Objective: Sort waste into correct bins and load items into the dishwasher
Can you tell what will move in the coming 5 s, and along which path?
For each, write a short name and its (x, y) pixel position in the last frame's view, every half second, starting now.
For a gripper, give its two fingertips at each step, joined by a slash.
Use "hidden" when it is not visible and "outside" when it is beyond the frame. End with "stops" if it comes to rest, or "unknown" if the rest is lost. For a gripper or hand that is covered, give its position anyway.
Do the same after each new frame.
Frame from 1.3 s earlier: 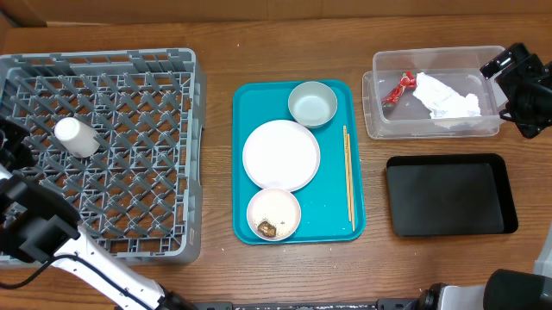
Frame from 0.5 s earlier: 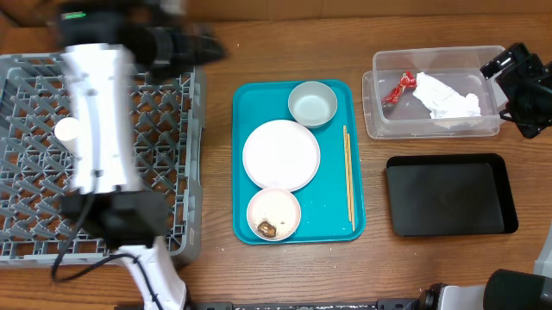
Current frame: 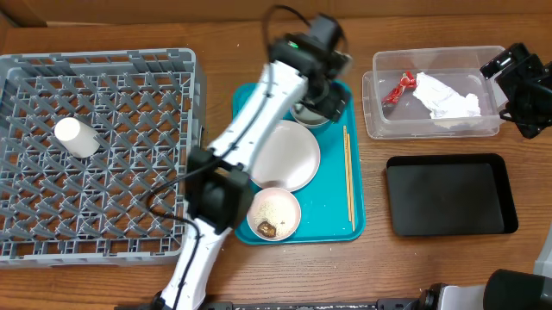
grey bowl: (312, 104) (312, 104) (312, 104) (312, 104) (312, 109) (312, 83) (210, 65) (105, 75) (99, 73) stops
small pink bowl with food scraps: (273, 214) (273, 214) (273, 214) (273, 214) (263, 216) stops
robot's left gripper: (315, 103)/(342, 115) (322, 112)/(340, 124) (325, 118)/(333, 122) (322, 120)/(333, 127) (328, 123)/(328, 123) (337, 86)/(337, 86) (211, 39)/(211, 39) (94, 71)/(94, 70) (93, 60)/(93, 60) (92, 58)/(92, 58) (98, 58)/(98, 58)

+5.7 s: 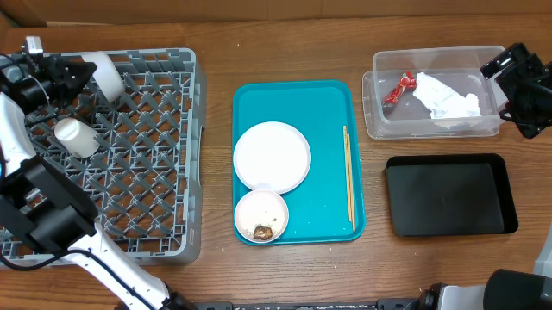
grey bowl: (103, 76) (97, 91) (95, 108) stops
pale pink plate: (273, 158) (273, 158) (273, 158) (273, 158) (273, 158) (273, 158) (271, 158) (272, 158) (280, 135) (290, 107) (220, 71)
robot's left gripper: (95, 67)/(95, 67) (69, 90)/(70, 83) (43, 75)/(43, 75) (153, 70)/(160, 66) (251, 102)/(292, 106) (306, 151)/(322, 153) (301, 170)/(312, 172) (308, 161)/(316, 162) (309, 159)/(309, 159) (330, 102)/(330, 102) (251, 52)/(251, 52)

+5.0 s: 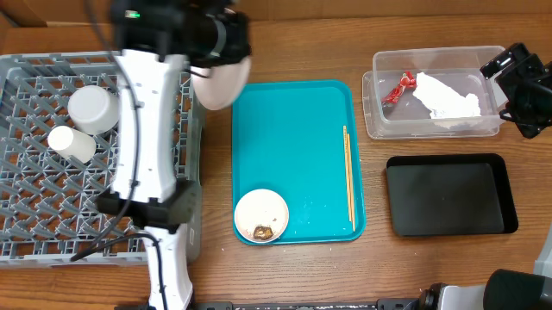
pale pink plate: (220, 71) (162, 84) (152, 70) (150, 66) (154, 72) (157, 80) (159, 88) (160, 85) hidden (160, 85) (160, 85)
robot's left gripper: (251, 52)/(251, 52) (180, 67)/(181, 67) (156, 59)/(156, 59) (151, 61)/(151, 61) (154, 62)/(154, 62) (156, 69)/(156, 69) (119, 70)/(130, 55) (127, 47)/(162, 38) (263, 103)/(312, 100) (326, 149)/(365, 144) (321, 152)/(351, 148)

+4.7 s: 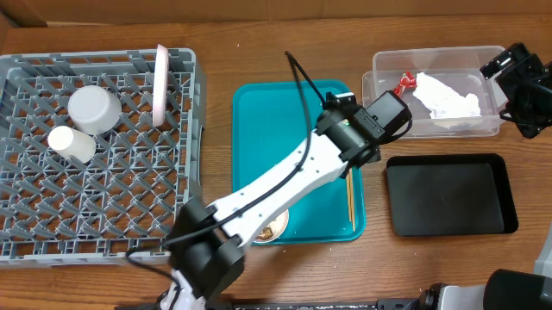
wooden chopstick: (348, 173) (348, 173) (348, 173) (348, 173) (348, 173) (346, 174) (341, 176) (337, 174) (320, 167) (260, 141) (186, 146)
robot's left gripper: (324, 149)/(358, 144) (320, 159)/(348, 156) (329, 160)/(355, 160) (323, 155)/(346, 155) (327, 154)/(350, 155) (329, 155)/(348, 156) (329, 157)/(346, 158) (340, 154)/(340, 154) (331, 159)/(331, 159) (248, 100)/(249, 100) (188, 117)/(188, 117)

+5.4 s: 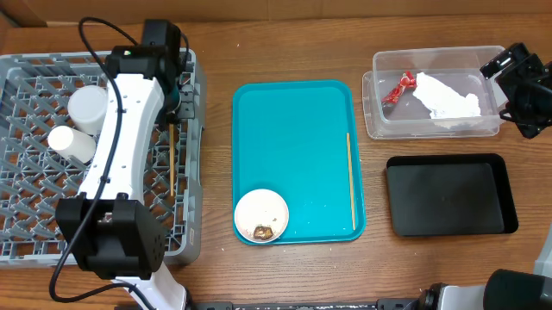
wooden chopstick: (351, 182) (351, 182) (351, 182) (351, 182) (351, 182) (351, 182) (351, 182) (340, 177) (322, 170) (268, 160) (205, 149)
robot's left gripper: (173, 117)/(173, 117) (178, 129)/(178, 129) (168, 130)/(184, 130) (246, 100)/(270, 96) (327, 142)/(353, 142) (334, 149)/(355, 148) (338, 158)/(355, 158) (342, 168)/(348, 168) (333, 164)/(333, 164) (222, 121)/(223, 121) (186, 121)/(186, 121)

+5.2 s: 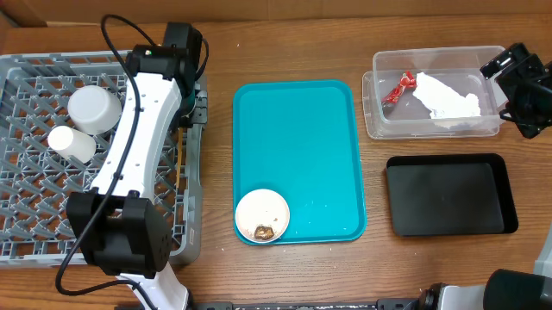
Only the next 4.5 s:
robot's left gripper: (184, 123)/(184, 123) (179, 133)/(179, 133) (162, 131)/(181, 134) (173, 127)/(200, 128) (234, 127)/(269, 128) (207, 125)/(252, 119) (97, 136)/(139, 104) (62, 148)/(97, 105) (41, 162)/(74, 116) (44, 162)/(75, 117)
robot's right gripper: (483, 69)/(512, 109) (483, 69)/(512, 109) (483, 69)/(512, 109) (483, 70)/(512, 109) (483, 70)/(512, 109) (483, 69)/(512, 109) (481, 67)/(509, 107) (347, 120)/(385, 133) (271, 204)/(300, 193) (274, 205)/(296, 203)

